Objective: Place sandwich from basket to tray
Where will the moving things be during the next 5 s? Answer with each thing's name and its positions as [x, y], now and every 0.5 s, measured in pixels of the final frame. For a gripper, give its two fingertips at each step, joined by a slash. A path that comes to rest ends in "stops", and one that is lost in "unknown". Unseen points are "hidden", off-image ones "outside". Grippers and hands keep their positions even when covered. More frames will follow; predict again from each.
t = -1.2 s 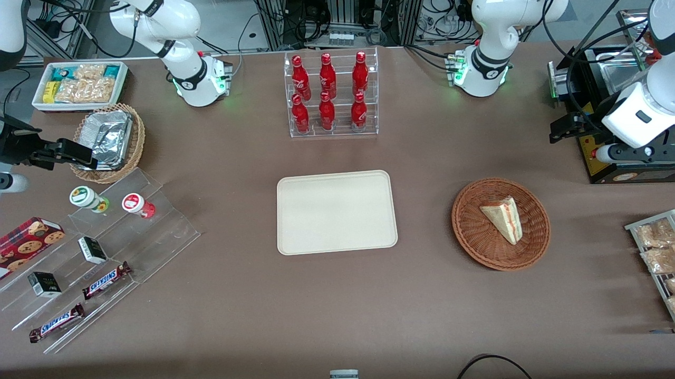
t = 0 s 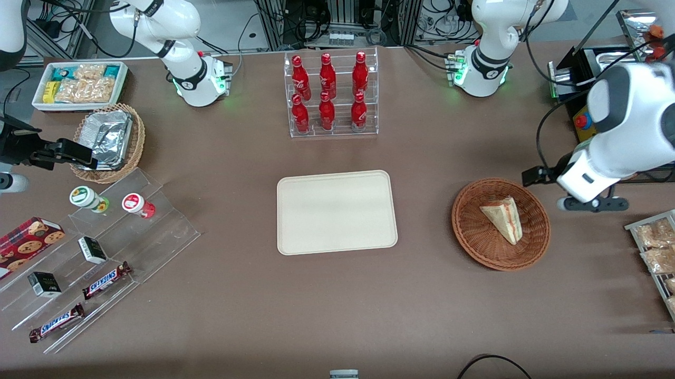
triangular sandwich: [504, 218] [504, 218] [504, 218] [504, 218] [504, 218] [506, 218] [487, 220] [436, 220] [392, 219] [366, 218] [344, 217]
gripper: [525, 184]/[560, 184] [509, 198]/[540, 197] [506, 209]/[532, 197] [502, 215]/[523, 198] [495, 215]/[515, 199] [500, 211]/[510, 204] [499, 210]/[504, 207] [439, 205]/[444, 203] [377, 202]/[382, 200] [349, 201]/[354, 200] [341, 203]/[346, 202]

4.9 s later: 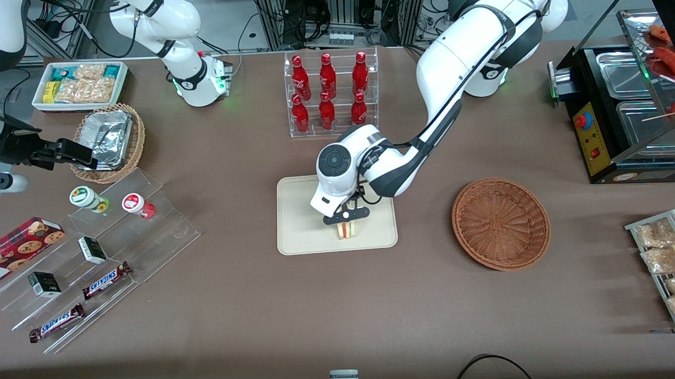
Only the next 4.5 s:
gripper: [341, 203]/[346, 202] [342, 204]/[346, 203] [339, 206]/[348, 203] [329, 210]/[357, 201] [341, 209]/[374, 204] [412, 221]/[448, 220] [469, 215]/[507, 217] [503, 191]/[542, 192] [535, 158]/[575, 157] [543, 148]/[585, 146]

